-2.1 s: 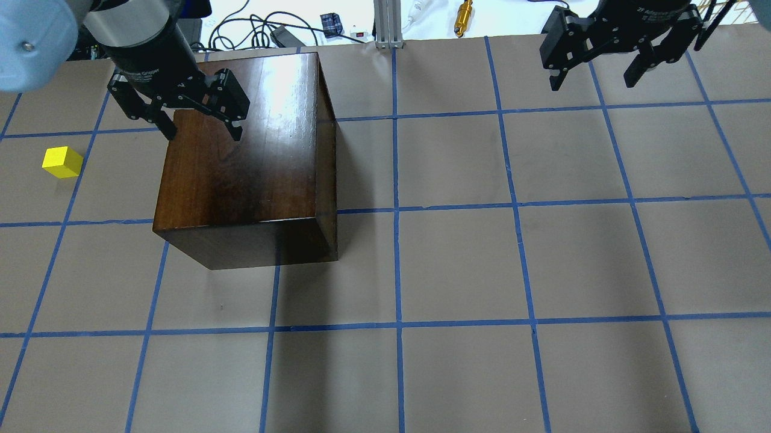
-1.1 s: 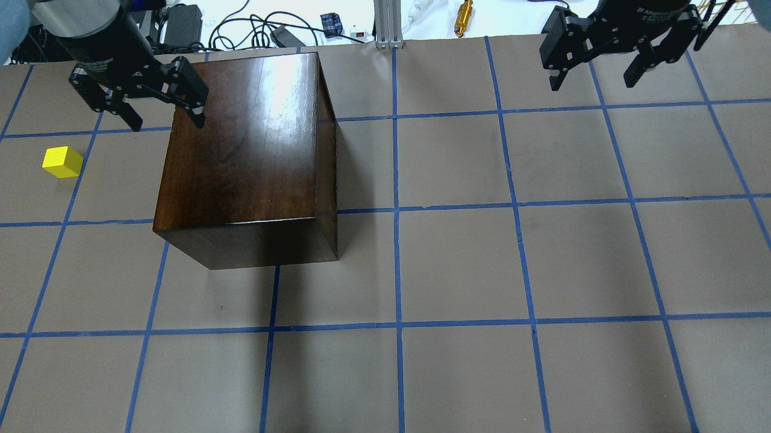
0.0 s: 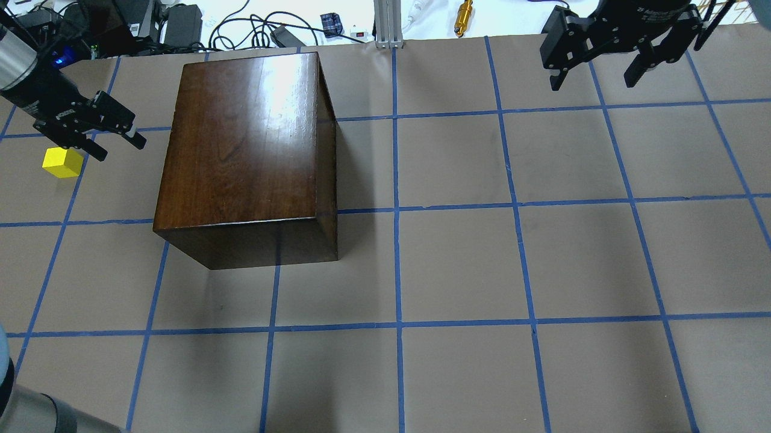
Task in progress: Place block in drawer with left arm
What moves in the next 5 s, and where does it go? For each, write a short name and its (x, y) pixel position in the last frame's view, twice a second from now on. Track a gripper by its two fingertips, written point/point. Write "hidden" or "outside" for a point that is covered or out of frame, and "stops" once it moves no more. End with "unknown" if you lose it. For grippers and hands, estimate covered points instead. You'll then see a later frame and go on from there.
wooden drawer with metal handle: (236, 161) (236, 161) (236, 161) (236, 161) (236, 161) (236, 161) (236, 161) (234, 161) (225, 161) (211, 162) (196, 163)
robot's left gripper: (108, 159)/(144, 148) (125, 171)/(157, 161) (139, 179)/(171, 170) (145, 185)/(177, 175) (150, 185)/(182, 174) (151, 184)/(182, 173) (150, 184)/(180, 173) (146, 179)/(177, 170) (137, 177)/(168, 168) (123, 178)/(154, 169) (104, 178)/(136, 168)

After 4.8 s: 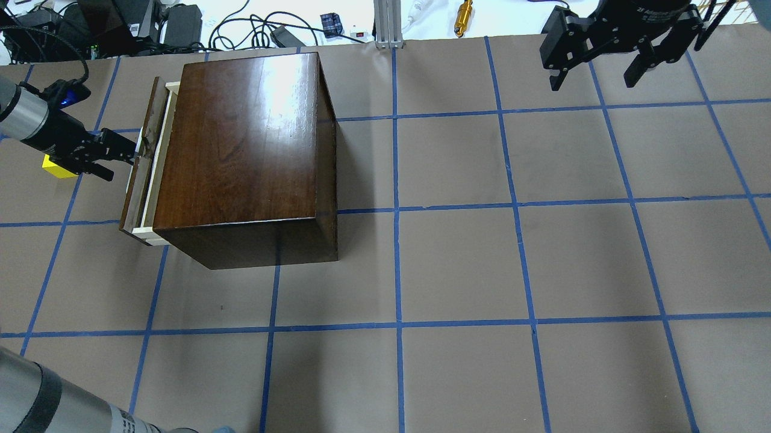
wooden drawer with metal handle: (205, 162) (187, 163) (177, 165) stops
robot's left gripper: (115, 178)/(146, 168) (94, 178)/(126, 167) (83, 183)/(115, 172) (79, 180)/(111, 169) (62, 168)/(95, 156) (27, 152)/(63, 146) (10, 142)/(45, 146) (17, 137)/(41, 154) (29, 128)/(38, 158) (45, 133)/(45, 166) (60, 143)/(55, 175)

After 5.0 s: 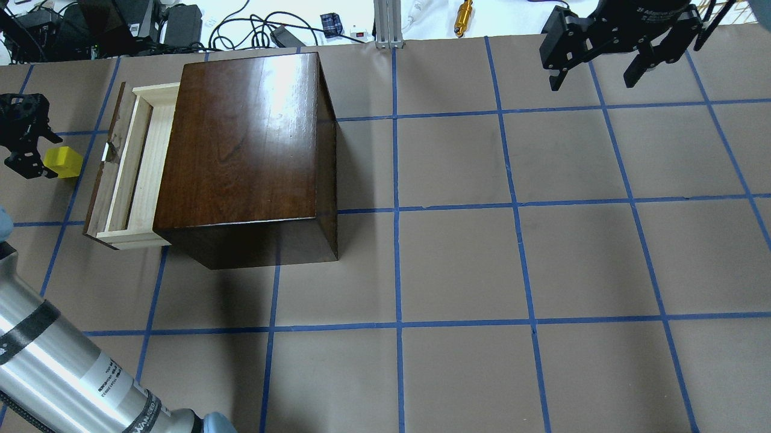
yellow block: (63, 161) (63, 161) (63, 161) (64, 160) (60, 156) (46, 144) (32, 132) (48, 109) (99, 124) (125, 130) (133, 139)
robot's left gripper: (60, 144)/(55, 176) (66, 149)/(61, 181) (70, 152)/(65, 182) (76, 157)/(72, 175) (75, 156)/(72, 175) (66, 148)/(62, 168) (44, 129)/(38, 150) (62, 106)/(53, 128) (113, 122)/(105, 145) (136, 129)/(127, 152) (144, 137)/(136, 160)

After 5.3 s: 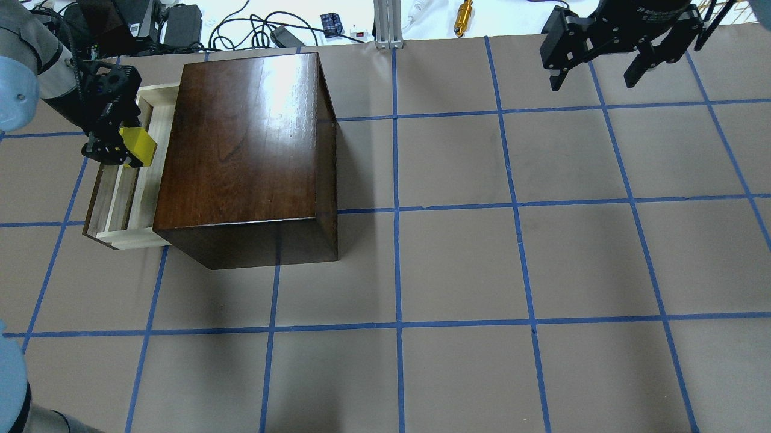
yellow block: (137, 146) (145, 150) (150, 153) stops
robot's left gripper: (148, 144)/(140, 166) (152, 149)/(144, 172) (164, 149)/(158, 173) (161, 144)/(153, 174) (137, 120)/(129, 160) (148, 102)/(153, 145) (185, 105)/(208, 144) (180, 112)/(221, 137) (155, 113)/(211, 123) (158, 108)/(217, 110) (160, 114)/(220, 116)

